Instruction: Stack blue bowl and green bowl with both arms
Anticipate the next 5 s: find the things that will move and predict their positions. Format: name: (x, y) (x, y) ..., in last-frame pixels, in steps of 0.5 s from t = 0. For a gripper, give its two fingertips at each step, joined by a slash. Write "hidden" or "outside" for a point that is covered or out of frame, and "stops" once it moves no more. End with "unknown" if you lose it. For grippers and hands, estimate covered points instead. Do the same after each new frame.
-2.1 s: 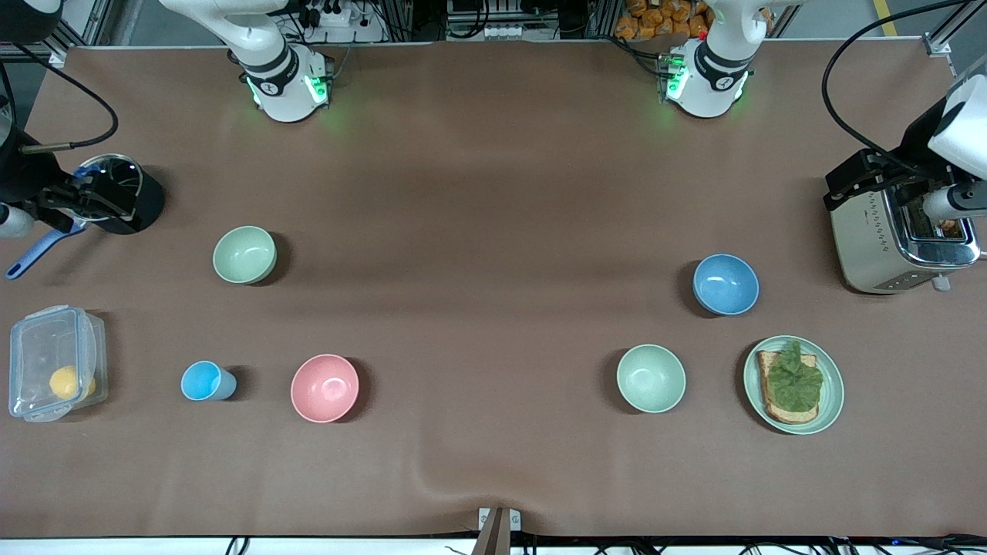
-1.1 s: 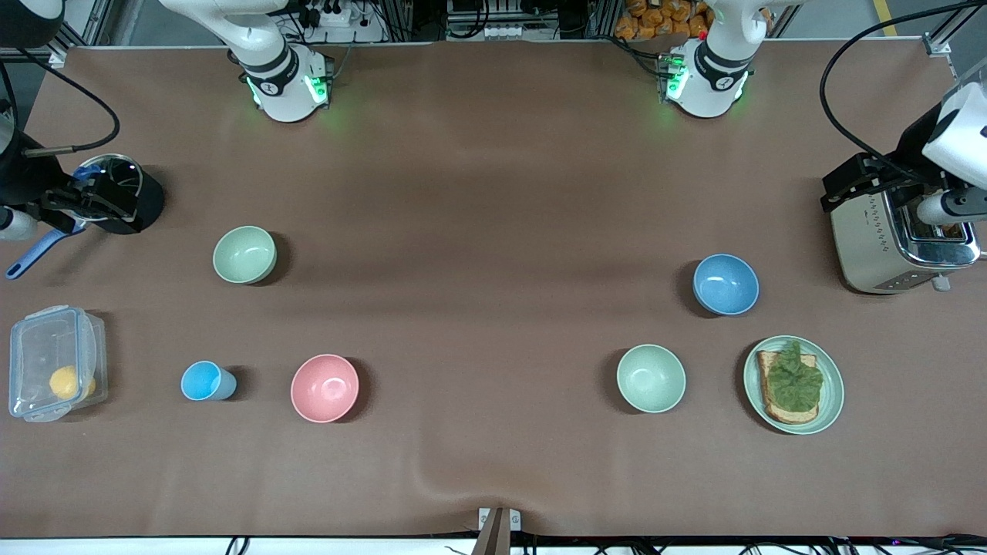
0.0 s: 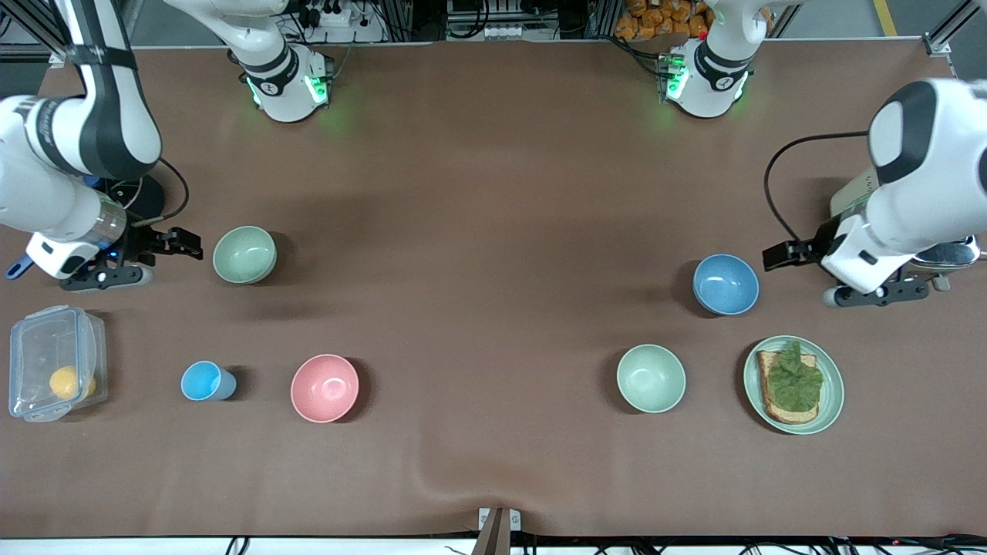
green bowl: (244, 254) (244, 254) (244, 254) (278, 257) (313, 260) (413, 246) (483, 236) (506, 234) stops
blue bowl: (725, 285) (725, 285) (725, 285) (725, 285) (725, 285) (725, 285) (726, 287) (722, 301) (712, 307) (696, 302) (675, 287)
robot's left gripper: (767, 267)/(819, 262) (763, 289)/(809, 283) (758, 301)/(800, 298) (751, 291)/(791, 288) (746, 286)/(778, 284) (744, 285)/(766, 284) (754, 288)/(756, 288) (750, 304)/(752, 304) (742, 308)/(744, 308) (730, 303)/(733, 303) (705, 285)/(707, 285)
robot's right gripper: (154, 261)/(199, 255) (184, 265)/(219, 259) (207, 269)/(229, 265) (223, 266)/(225, 266) (282, 263)/(285, 263) (387, 240)/(389, 241) (458, 229)/(460, 230) (483, 226)/(484, 227) (482, 227)/(486, 229) (471, 224)/(497, 237) (458, 232)/(483, 258)

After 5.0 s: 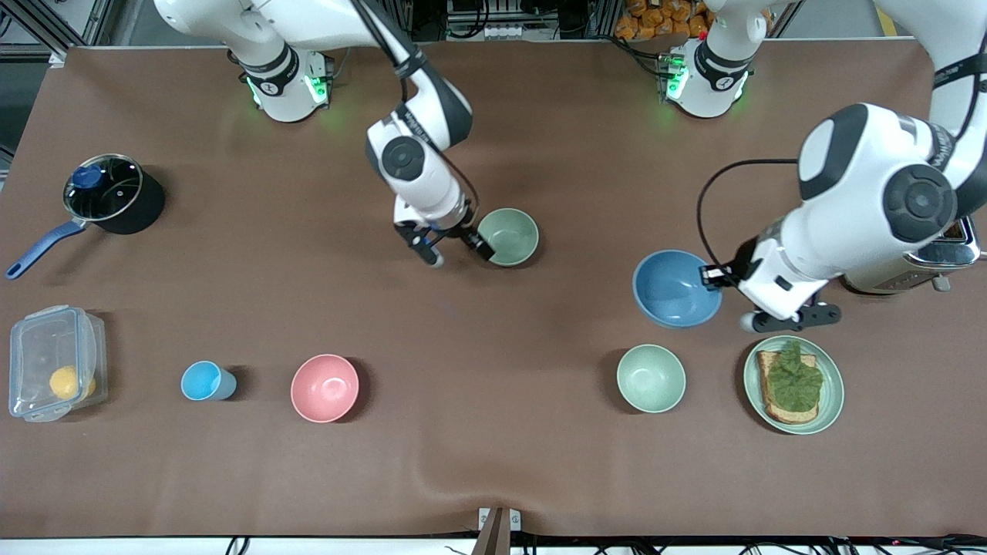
blue bowl: (677, 288) (638, 266) (612, 251) (581, 244) (549, 237) (518, 230) (512, 230) (507, 230) stops
robot's left gripper: (707, 286)/(710, 286) (669, 264)/(671, 263) (644, 248)/(646, 247) (610, 242)/(612, 241) (565, 232)/(567, 232) (547, 228)/(549, 228) (538, 225)/(540, 225) (534, 227)/(536, 227) (534, 229)/(536, 228) (533, 230)/(535, 229) (521, 235)/(543, 230)
robot's right gripper: (460, 231)/(485, 257) (449, 243)/(463, 276) (463, 242)/(472, 276) stops

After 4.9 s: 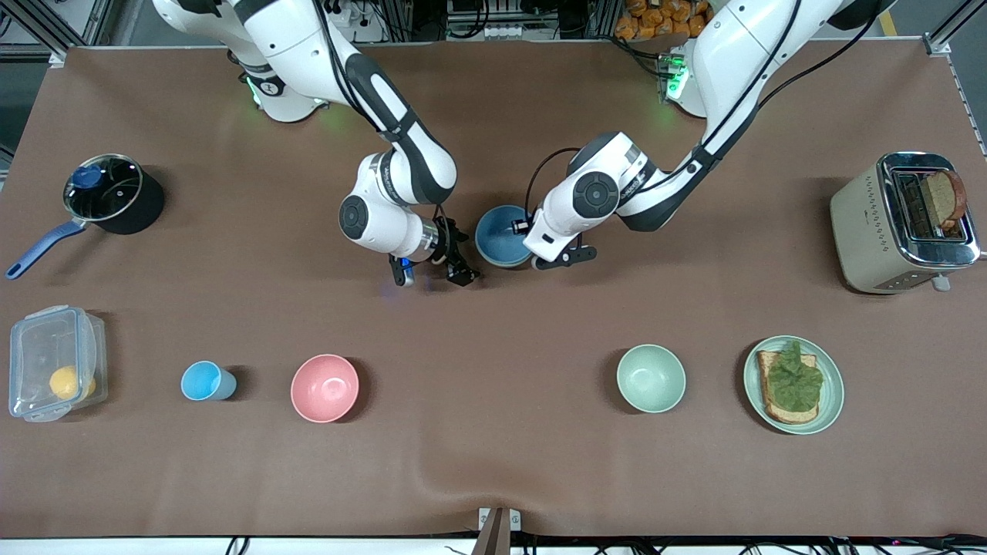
robot's left gripper: (523, 232)/(541, 228) (520, 242)/(560, 232) (602, 242)/(650, 222) (720, 253)/(772, 233) (816, 236)/(877, 220) (839, 228)/(904, 215) (827, 219)/(893, 209) (824, 203)/(890, 198) (824, 198)/(889, 193) (830, 199)/(895, 193) (835, 197)/(901, 191)
robot's right gripper: (466, 240)/(476, 274) (465, 239)/(475, 273) (432, 245)/(445, 281) (351, 255)/(369, 292) (274, 258)/(298, 296) (147, 266)/(182, 294) (56, 240)/(108, 252) (10, 229)/(66, 236) (13, 223)/(70, 228) (26, 224)/(84, 227) (25, 223)/(84, 226)

